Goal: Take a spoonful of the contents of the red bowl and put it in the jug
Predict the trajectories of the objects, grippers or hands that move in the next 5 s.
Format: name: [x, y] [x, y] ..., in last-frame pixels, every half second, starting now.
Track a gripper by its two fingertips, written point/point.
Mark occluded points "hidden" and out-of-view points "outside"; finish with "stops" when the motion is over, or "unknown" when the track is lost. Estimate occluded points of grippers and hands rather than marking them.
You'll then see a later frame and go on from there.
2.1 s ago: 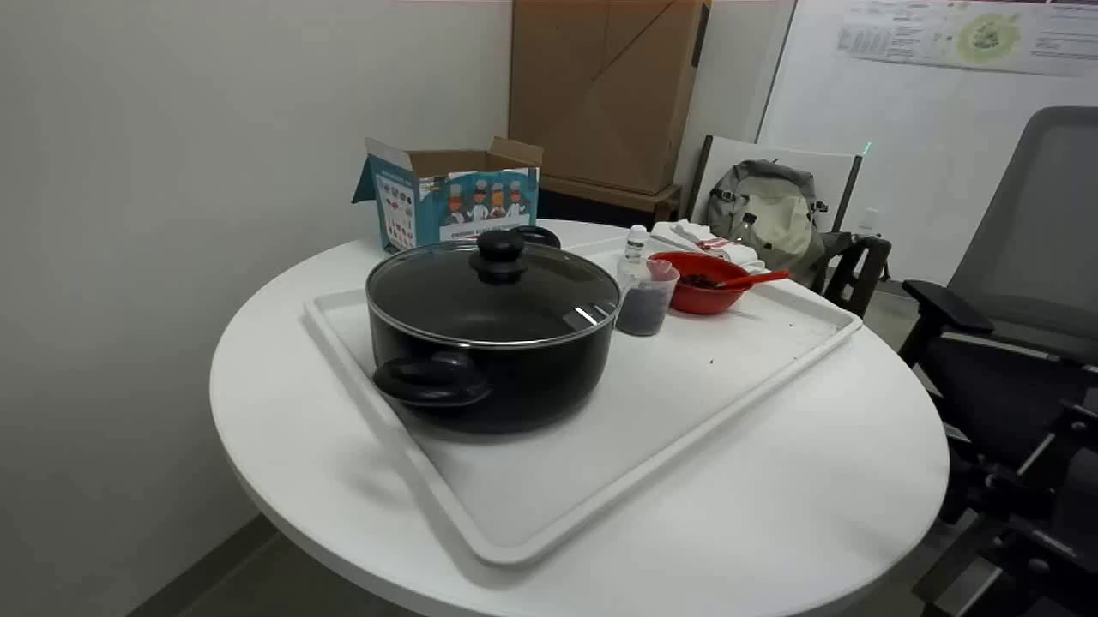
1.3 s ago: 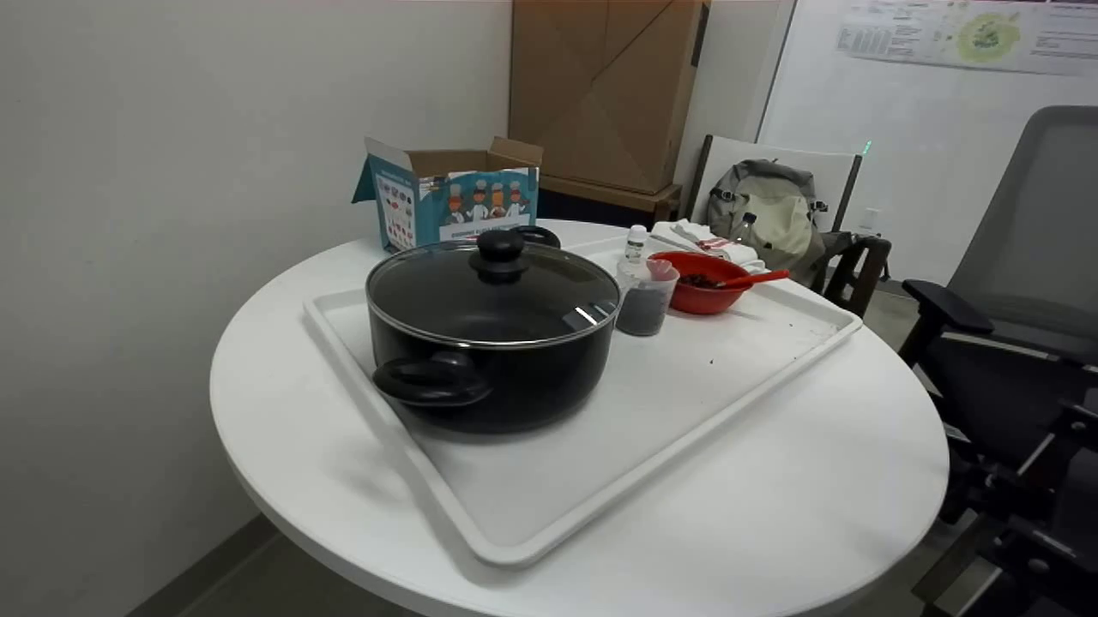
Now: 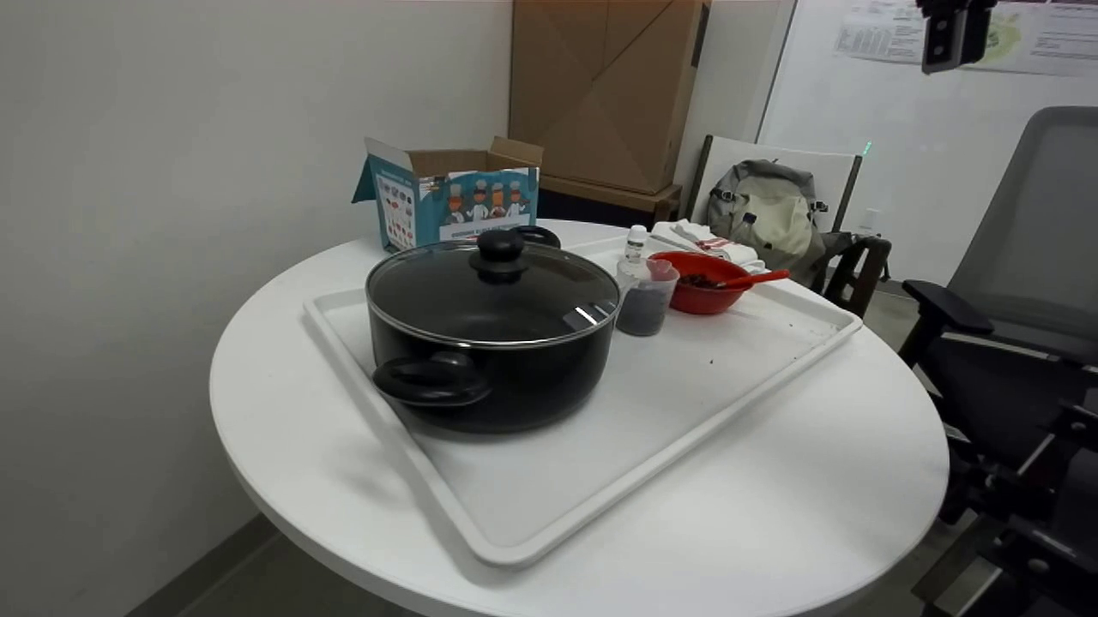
gripper: [963, 62]/[937, 73] [897, 104]/[864, 119] [842, 119]/[806, 134] [775, 143]/[741, 152] [782, 173]/[752, 182] [809, 201]/[782, 211] [813, 239]/[787, 250] [818, 256]/[795, 271] [805, 258]/[784, 275] [781, 274]/[763, 291] [783, 287]/[776, 296]

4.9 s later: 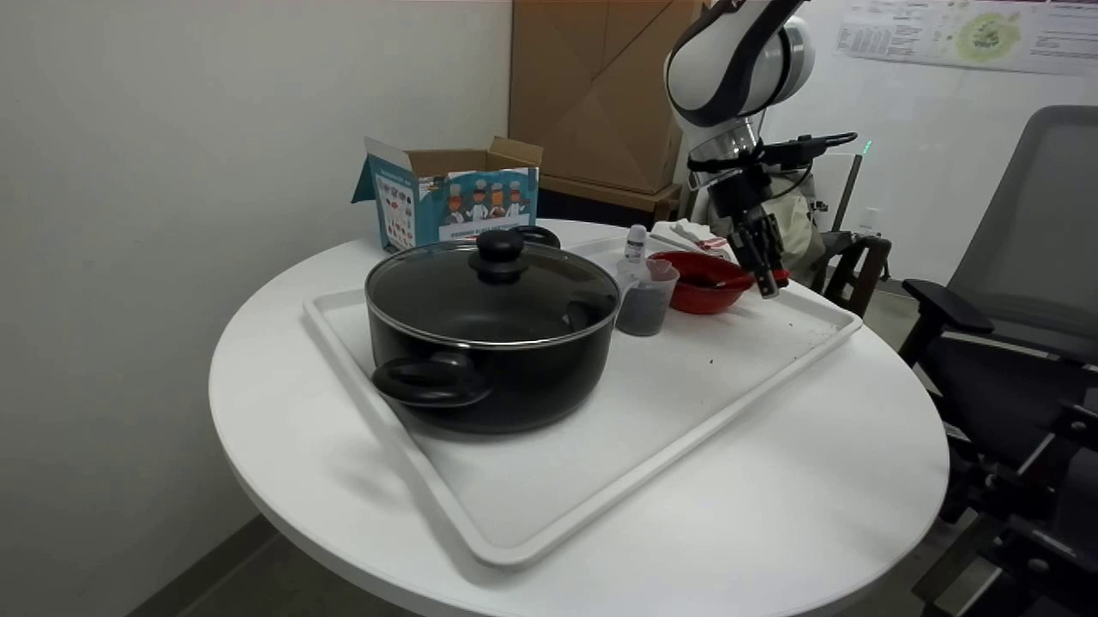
red-handled metal spoon: [736, 281] [734, 281] [737, 275] [753, 265] [756, 234] [742, 212] [747, 220] [764, 236] [774, 251] [784, 265] [784, 283]
red bowl: [700, 283] [700, 283] [700, 283] [700, 283] [700, 283] [700, 283] [701, 283] [705, 284] [715, 287] [724, 290] [727, 292]
spoonful of dark beans: [697, 281] [697, 281] [697, 281] [697, 281] [697, 281] [697, 281] [697, 281] [701, 282] [714, 286] [726, 290] [730, 292]
gripper: [782, 286]/[772, 297] [785, 286]/[782, 290] [796, 273]/[794, 277] [819, 251]/[820, 256] [809, 208]/[813, 213] [786, 173]/[792, 179] [790, 169]/[798, 175] [806, 183]/[816, 188] [814, 203]/[824, 208] [823, 220]/[832, 226] [839, 255]/[845, 262]

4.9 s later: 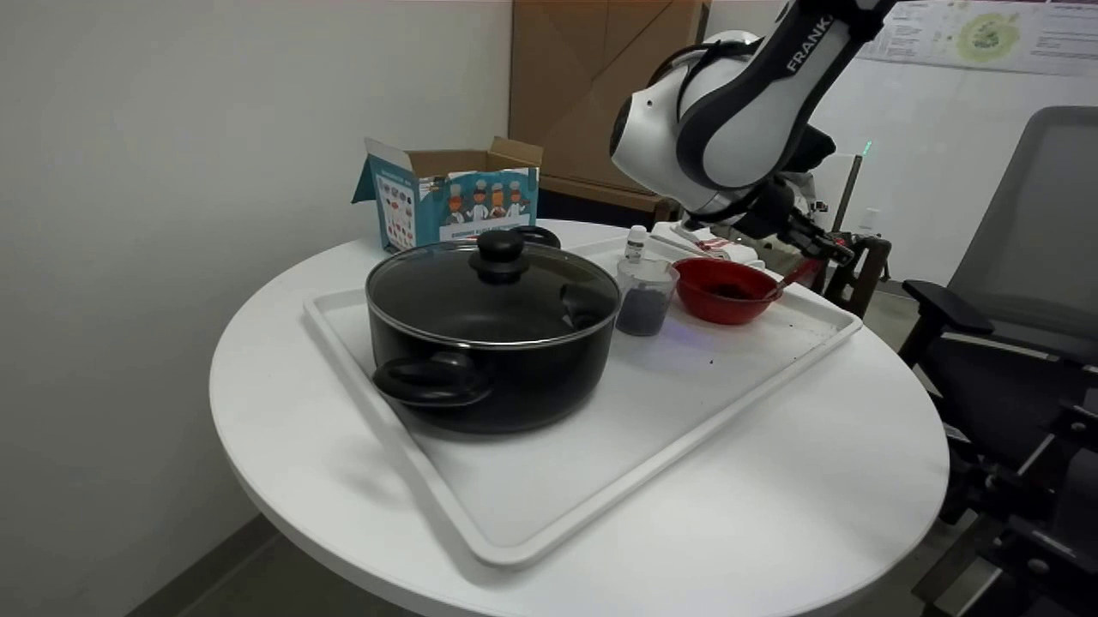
red-handled metal spoon: [784, 281] [782, 294] [774, 296] [764, 298] [753, 297] [739, 296] [732, 292] [731, 286] [730, 281] [725, 272] [712, 264]
spoonful of dark beans: [729, 291] [736, 298] [728, 298] [719, 298] [709, 297] [696, 294] [687, 289] [683, 281] [679, 273] [672, 261] [659, 252]
gripper: [837, 249]/[843, 256] [841, 277]/[845, 284] [829, 292]/[830, 299] [818, 297]/[818, 304] [804, 297]/[803, 304] [791, 298]/[790, 305] [787, 306]/[784, 312] [792, 308]/[788, 314] [794, 303]/[789, 308] [793, 295]/[788, 300] [776, 286]/[772, 290]

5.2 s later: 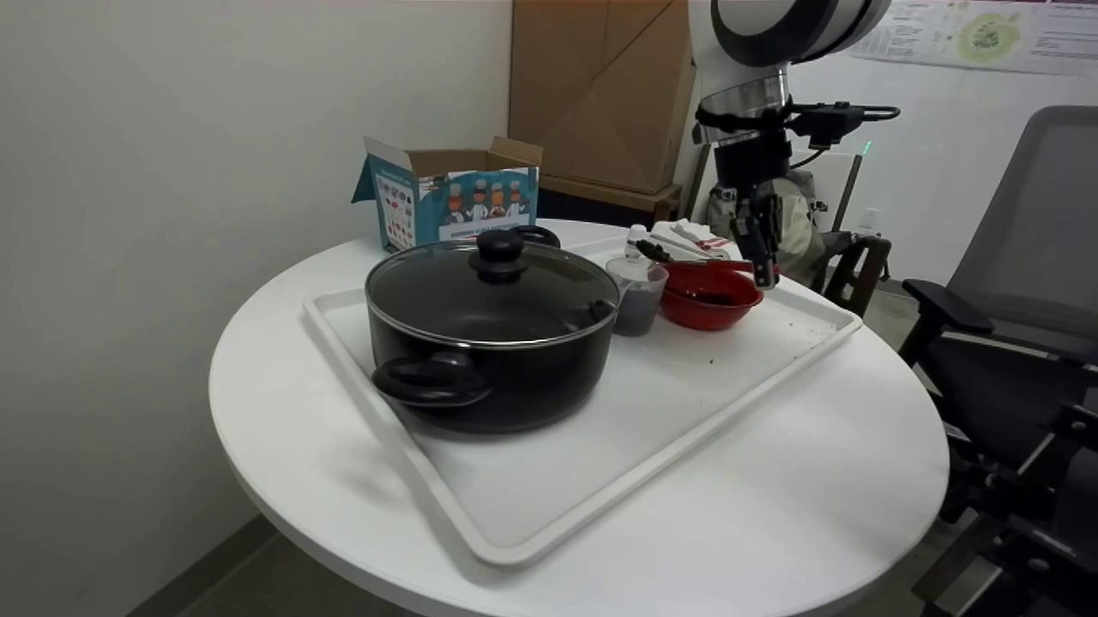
red-handled metal spoon: [705, 262] [687, 259] [673, 259] [673, 262] [679, 257] [685, 253] [690, 248] [693, 247] [698, 245] [714, 249] [716, 250]
spoonful of dark beans: [652, 250] [635, 250] [621, 251] [621, 255] [626, 254] [631, 252] [635, 250] [638, 251] [642, 252] [656, 260] [659, 264]
gripper: [769, 283]/[765, 288] [752, 281]/[748, 286] [739, 282]/[735, 287] [741, 285]/[737, 291] [764, 291]/[761, 297] [773, 277]/[772, 283] [759, 250]/[758, 257] [753, 241]/[753, 248] [770, 242]/[771, 249] [787, 238]/[789, 245] [790, 236]/[793, 243]

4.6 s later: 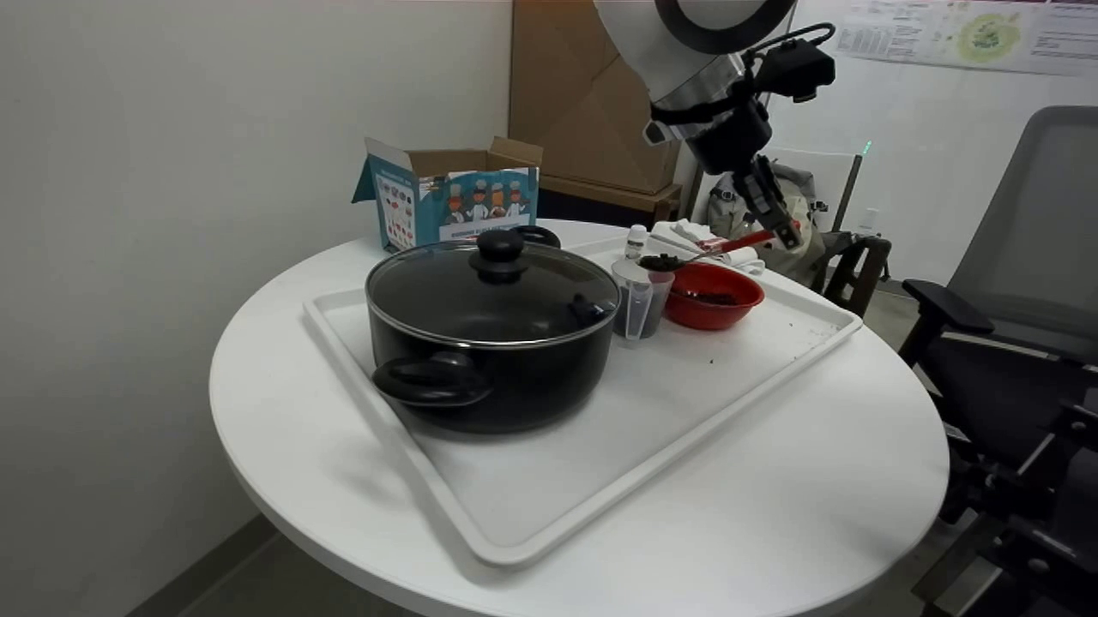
red-handled metal spoon: [717, 250] [716, 250] [703, 253] [692, 249] [688, 239] [693, 230] [701, 221] [709, 212] [707, 198] [704, 182] [763, 189]
spoonful of dark beans: [659, 262] [659, 264] [649, 269] [640, 271] [637, 269] [637, 277] [637, 293] [638, 308] stops
gripper: [789, 238]/[791, 246] [788, 235]/[790, 242] [775, 234]/[778, 241] [761, 230]/[764, 237] [754, 204]/[759, 211] [757, 192]/[763, 198] [757, 176]/[764, 181] [764, 158]/[772, 161] [757, 155]/[765, 159] [777, 148]/[781, 152] [842, 165]/[844, 170]

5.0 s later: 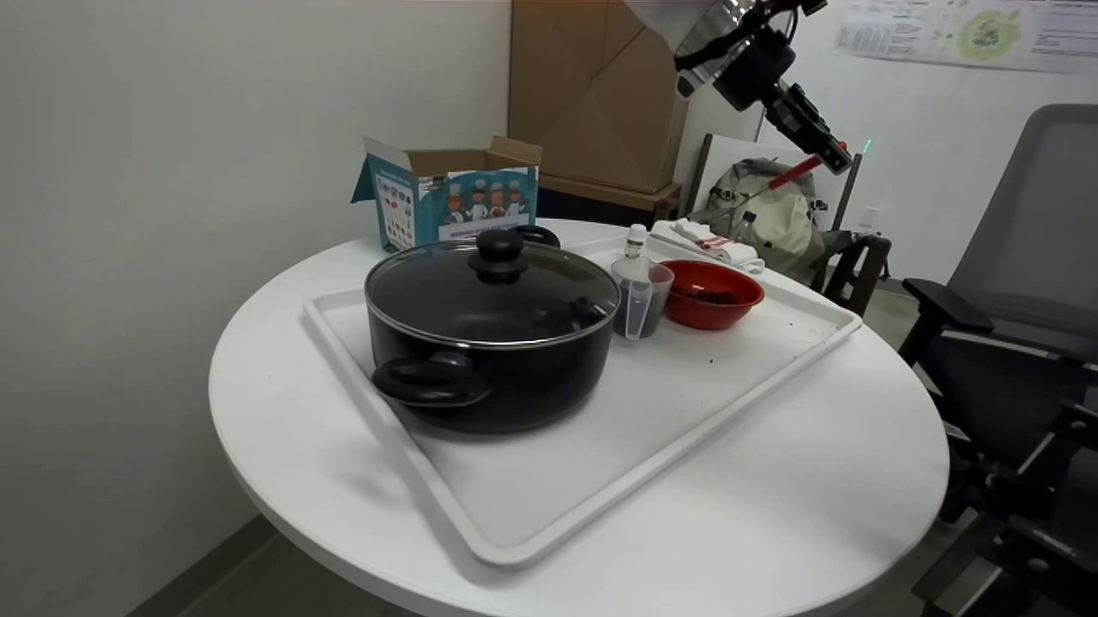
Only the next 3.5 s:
red-handled metal spoon: [763, 189] [763, 224] [762, 259] [748, 272] [734, 284] [733, 295] stops
gripper: [842, 165]/[844, 170] [853, 192]/[854, 198] [835, 237]/[836, 243] [800, 274]/[800, 281] [789, 278]/[788, 286] [786, 266]/[780, 288] [768, 227]/[749, 249] [790, 157]/[758, 180]

